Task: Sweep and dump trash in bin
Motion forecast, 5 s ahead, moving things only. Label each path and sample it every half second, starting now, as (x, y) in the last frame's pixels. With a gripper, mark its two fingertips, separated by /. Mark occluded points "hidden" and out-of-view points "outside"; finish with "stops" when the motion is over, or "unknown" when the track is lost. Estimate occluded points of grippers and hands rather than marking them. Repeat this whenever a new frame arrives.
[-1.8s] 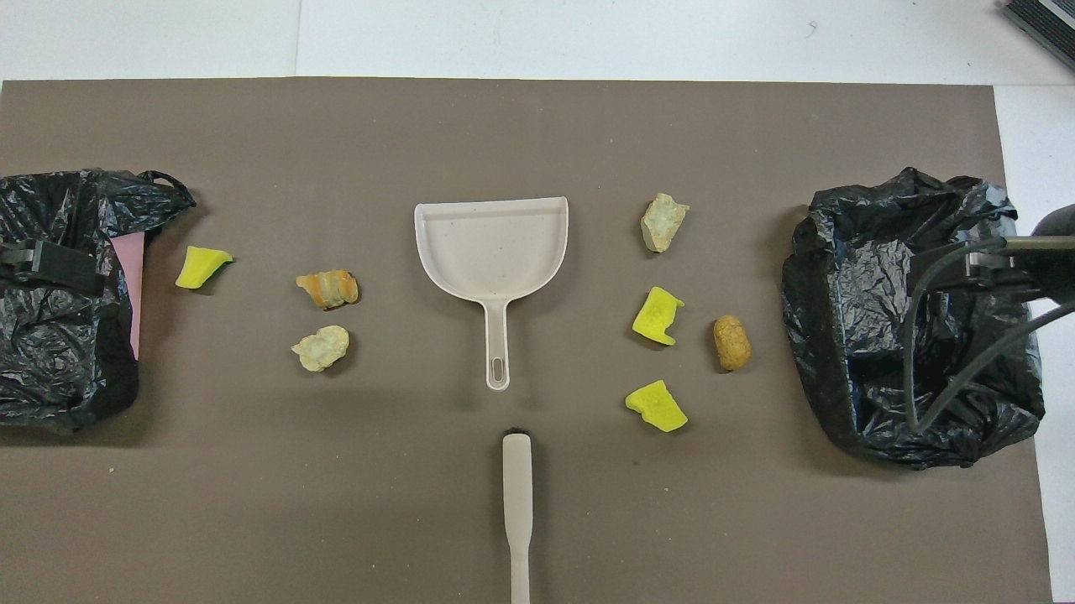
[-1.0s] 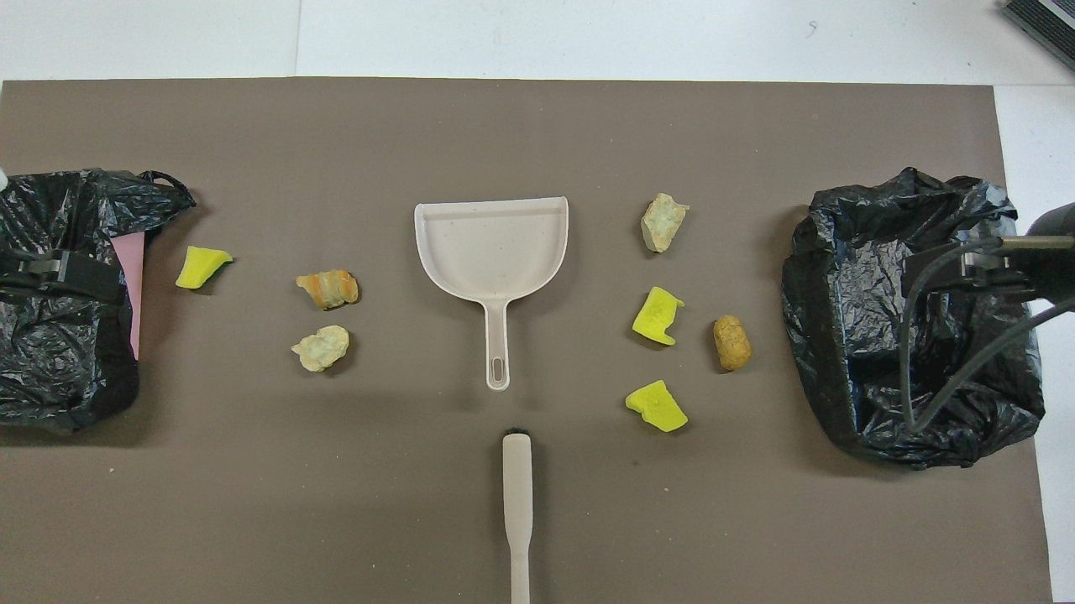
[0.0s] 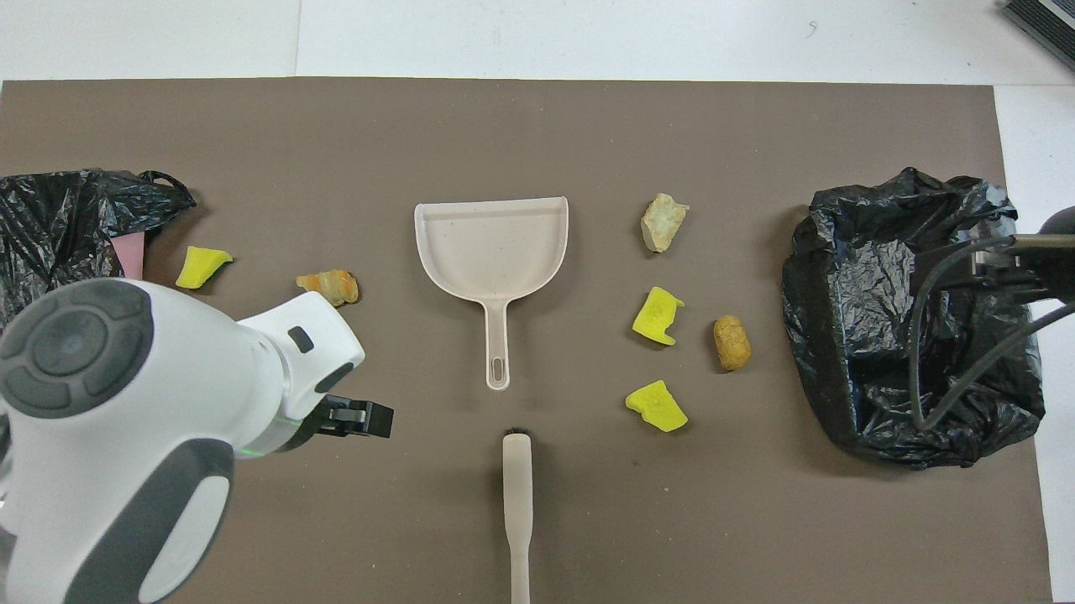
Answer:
beige hand brush: (517, 522) (517, 522) (517, 522) (517, 522) (517, 522) (517, 522) (508, 521) (473, 510) (420, 486) (338, 416) (254, 344)
robot's left gripper: (373, 424)/(291, 416) (475, 488)/(399, 481) (536, 547)/(467, 541) (556, 577)/(490, 570) (547, 573)/(503, 572) (525, 573)/(508, 573) (521, 573)/(503, 573) (487, 554)/(469, 556) (440, 521)/(422, 523) (361, 470)/(343, 473) (273, 386)/(254, 389)
robot's right gripper: (1017, 290)/(918, 284) (969, 275)/(873, 273) (783, 265)/(699, 265) (628, 292)/(554, 291) (545, 324)/(479, 327) (523, 336)/(470, 341) (510, 344)/(474, 346) (504, 347)/(484, 348) (510, 336)/(489, 336) (555, 310)/(536, 321) (593, 289)/(584, 307)

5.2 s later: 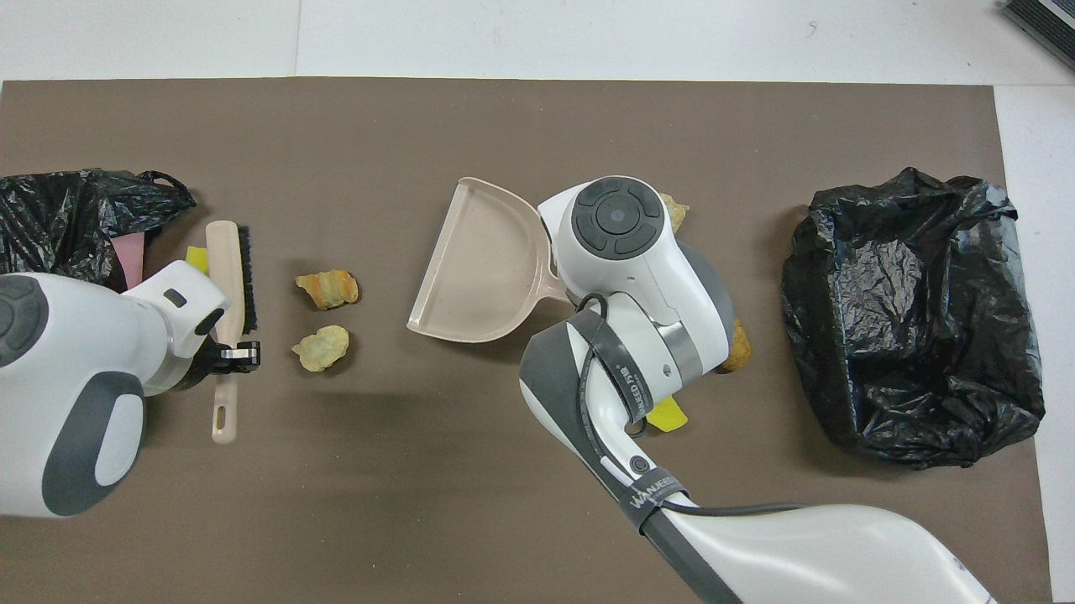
beige dustpan: (501, 272) (497, 300) (505, 318) (507, 336) (507, 354) (507, 362) (506, 362) (507, 359) (514, 356) (519, 362) (519, 367)
beige hand brush: (227, 320) (157, 299) (169, 308) (236, 323) (334, 353) (416, 385) (424, 385) (373, 361) (348, 355) (390, 358) (453, 349)
yellow sponge piece: (202, 267) (202, 267) (197, 270) (259, 281) (359, 311) (443, 343) (459, 350) (418, 342) (395, 347) (423, 346) (463, 346)
orange striped bread piece: (329, 289) (329, 289) (329, 289) (329, 289) (410, 304) (477, 319) (493, 322) (488, 314) (498, 311) (504, 318) (506, 324)
pale bread piece: (321, 347) (321, 347) (321, 347) (321, 347) (383, 366) (449, 397) (478, 407) (476, 390) (484, 390) (491, 398) (494, 403)
robot's left gripper: (241, 361)/(222, 363) (162, 338)/(143, 337) (173, 347)/(154, 346) (243, 361)/(226, 360) (335, 389)/(319, 388) (439, 428)/(423, 426) (452, 424)/(436, 424) (381, 397)/(364, 399) (358, 394)/(341, 396) (405, 399)/(388, 402) (482, 380)/(466, 385)
robot's right gripper: (593, 290)/(586, 310) (591, 304)/(587, 324) (597, 306)/(596, 327) (600, 323)/(600, 344) (600, 345)/(601, 365) (600, 347)/(601, 368) (598, 345)/(599, 366) (594, 338)/(596, 359) (611, 323)/(614, 344) (613, 339)/(616, 360) (615, 342)/(618, 362)

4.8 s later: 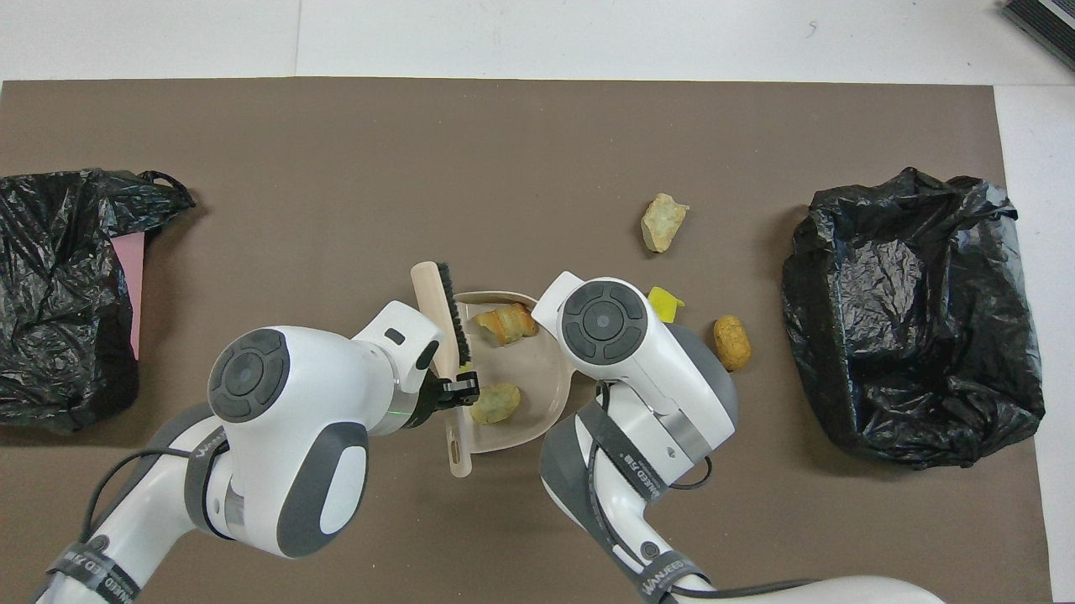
beige dustpan: (519, 367) (519, 367) (519, 367) (572, 344) (652, 302) (803, 300) (930, 317) (985, 321) (986, 287) (979, 274) (984, 284)
beige hand brush: (445, 359) (465, 335) (438, 337) (407, 371) (446, 435) (465, 476) (474, 495) stops
yellow sponge piece: (459, 347) (469, 344) (472, 343) (517, 315) (597, 269) (754, 274) (890, 314) (946, 337) (941, 294) (927, 271) (916, 269)
orange striped bread piece: (506, 324) (506, 324) (506, 324) (550, 297) (629, 253) (775, 247) (902, 265) (962, 278) (971, 260) (965, 253) (955, 256)
pale bread piece: (494, 403) (494, 403) (494, 403) (541, 380) (619, 342) (773, 349) (908, 370) (961, 373) (938, 330) (918, 303) (893, 286)
robot's left gripper: (466, 395)/(449, 399) (502, 363)/(487, 371) (472, 371)/(456, 378) (419, 406)/(402, 410) (462, 469)/(444, 471) (489, 534)/(471, 535) (487, 529)/(468, 531) (487, 482)/(423, 490) (433, 382)/(370, 392) (357, 316)/(291, 325) (249, 290)/(177, 292)
robot's right gripper: (615, 342)/(618, 362) (615, 342)/(618, 363) (615, 343)/(618, 363) (660, 315)/(664, 336) (757, 276)/(761, 298) (903, 254)/(907, 278) (1058, 281)/(1066, 305) outside outside outside outside

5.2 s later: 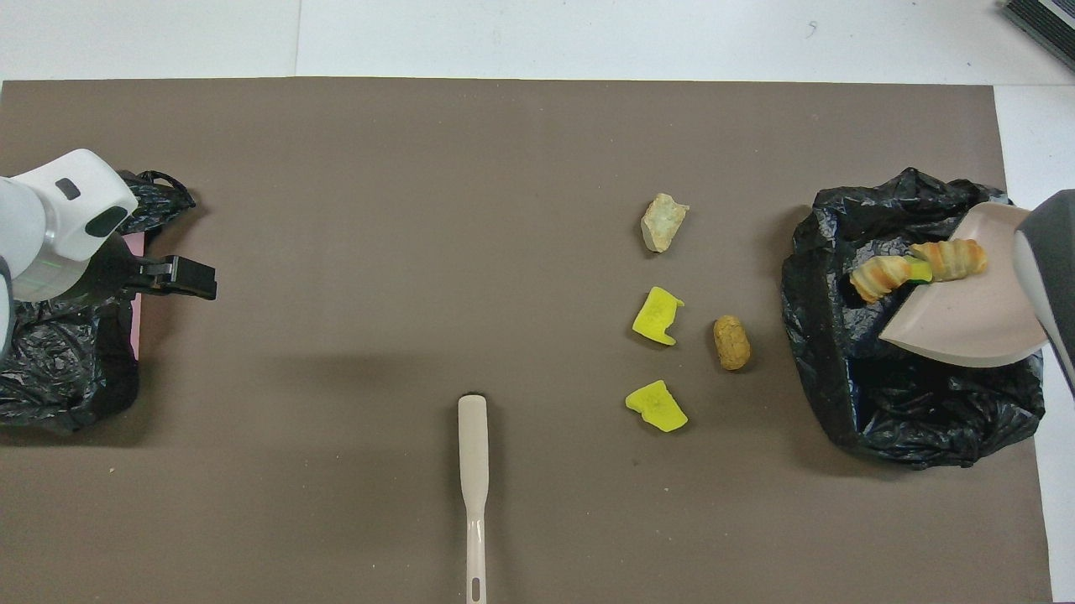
beige dustpan: (988, 290) (999, 266) (1014, 267) (866, 213) (694, 181) (561, 198) (486, 224) (468, 240) stops
yellow sponge piece: (912, 270) (892, 273) (881, 293) hidden hidden (880, 294) stops
orange striped bread piece: (951, 258) (855, 248) (852, 247) (852, 247) hidden (852, 247) stops
pale bread piece: (878, 277) (908, 236) (909, 235) hidden hidden (909, 235) stops
robot's left gripper: (208, 288)/(132, 289) (163, 292)/(78, 293) (135, 289)/(44, 290) (139, 290)/(49, 290) (145, 297)/(55, 297) (142, 294)/(52, 294) (140, 293)/(50, 294) (140, 293)/(50, 294) (139, 292)/(49, 293) (160, 274)/(74, 272) (289, 240)/(212, 232)
robot's right gripper: outside outside outside (1006, 278)/(982, 300) (744, 271)/(720, 282) (575, 282)/(552, 285) (487, 308)/(466, 309) (472, 323)/(452, 323) (484, 316)/(436, 316) (522, 410)/(447, 415) (519, 540)/(450, 545)

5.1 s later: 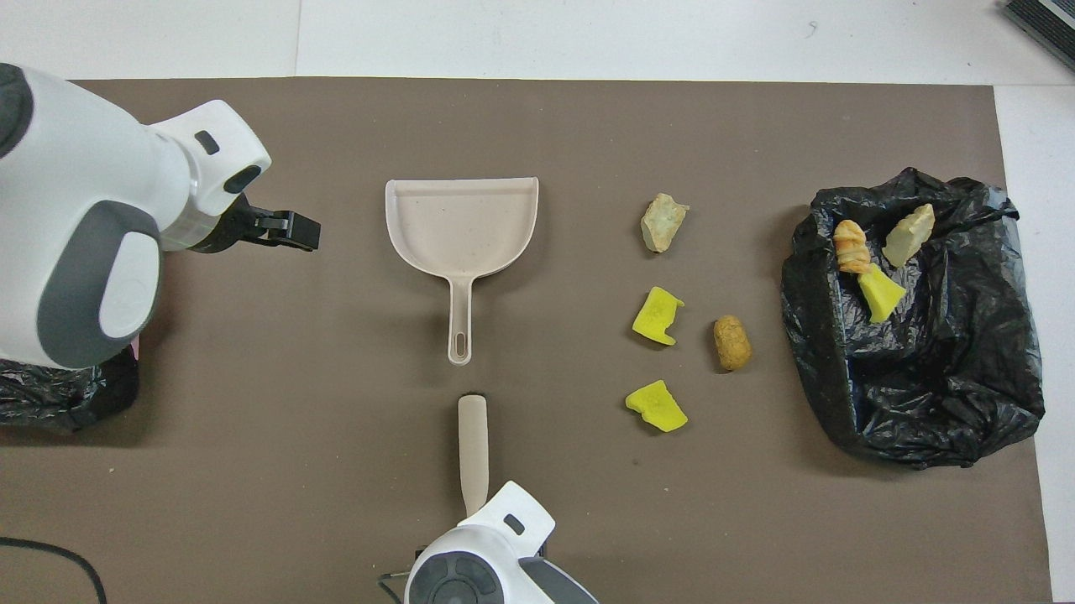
beige dustpan: (462, 245) (462, 245) (462, 245) (462, 245) (457, 229) (427, 223) (411, 245) (414, 281) (438, 319) (466, 336) (469, 336)
beige hand brush: (474, 493) (474, 493) (474, 493) (477, 495) (568, 479) (692, 445) (755, 417) (753, 389) (690, 357) (604, 352) (559, 363)
yellow sponge piece: (657, 315) (657, 315) (657, 315) (657, 315) (657, 315) (657, 315) (657, 315) (657, 315) (629, 313) (547, 307) (511, 310)
brown nugget: (731, 342) (731, 342) (731, 342) (731, 342) (731, 342) (731, 342) (731, 342) (719, 334) (664, 307) (580, 289) (542, 295)
robot's left gripper: (309, 240)/(234, 232) (419, 257)/(353, 247) (478, 295)/(416, 288) (481, 314)/(435, 310) (459, 301)/(439, 299) (408, 292)/(386, 286) (342, 300)/(328, 283) (321, 314)/(316, 294) (349, 349)/(346, 328) (384, 365)/(380, 344) (387, 367)/(383, 347)
robot's right gripper: (520, 546)/(453, 550) (512, 555)/(449, 557) (500, 560)/(463, 561) (485, 566)/(467, 566) (565, 563)/(545, 560) (690, 523)/(670, 518) (777, 484)/(757, 479) (761, 460)/(742, 456) (691, 421)/(673, 416) (595, 416)/(578, 412) (543, 450)/(525, 447)

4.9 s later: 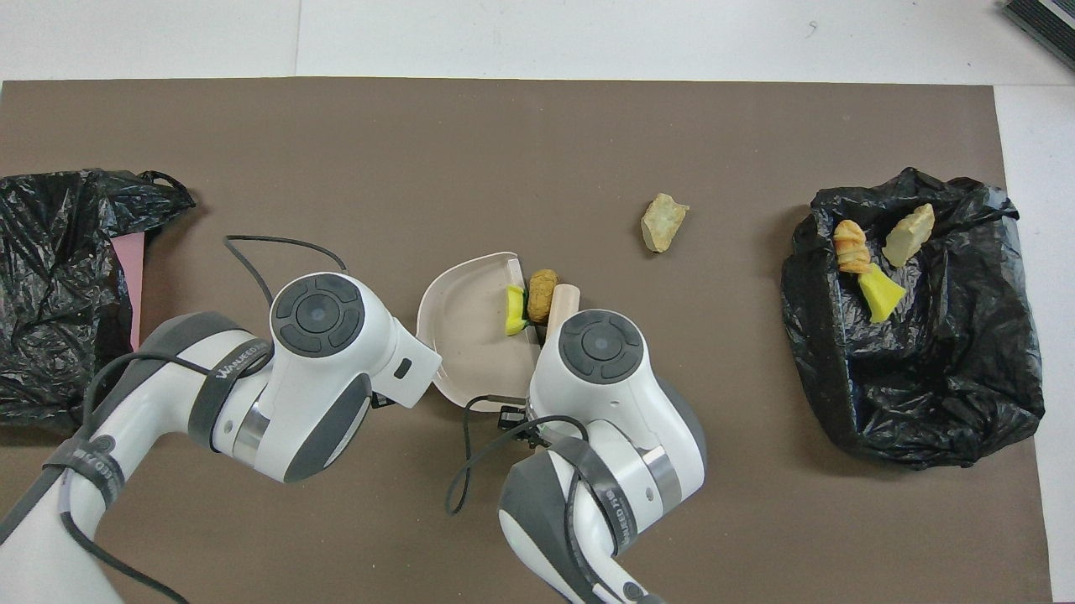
beige dustpan: (469, 336) (470, 337) (475, 340) (478, 342) (480, 343) (482, 344) (478, 345) (476, 354) (480, 363) (489, 376) (490, 377)
beige hand brush: (554, 372) (574, 336) (654, 259) (685, 236) (656, 254) (580, 319) hidden hidden (693, 442) (696, 454) (652, 450)
pale bread piece: (663, 221) (663, 221) hidden (660, 225) (616, 251) (535, 307) (514, 335) (511, 348) (515, 354) (524, 366) (526, 369)
yellow sponge piece: (516, 310) (496, 307) (499, 310) (499, 312) (500, 314) (473, 325) (449, 333) (447, 335) (450, 341) (459, 353) (462, 356)
brown nugget: (541, 295) (544, 294) (552, 294) (553, 294) (548, 298) (504, 333) (472, 357) (464, 363) (467, 369) (479, 381) (480, 384)
yellow sponge piece: hidden hidden hidden (657, 404) (657, 404) (657, 404) hidden hidden (657, 404) (650, 402) (620, 393)
robot's left gripper: (386, 367)/(381, 347) (388, 366)/(384, 345) (388, 366)/(385, 345) (389, 367)/(386, 347) (396, 375)/(392, 355) (396, 376)/(392, 356) (392, 373)/(389, 352) (385, 366)/(385, 346) (387, 370)/(389, 349) (400, 385)/(400, 364) (400, 387)/(401, 366)
robot's right gripper: (553, 444)/(535, 441) (590, 408)/(571, 408) (685, 319)/(667, 323) (752, 266)/(735, 272) (686, 310)/(670, 315) (588, 381)/(571, 383) (600, 418)/(580, 418) (664, 482)/(643, 479) (702, 524)/(682, 521) (699, 527)/(680, 523) (600, 520)/(583, 515)

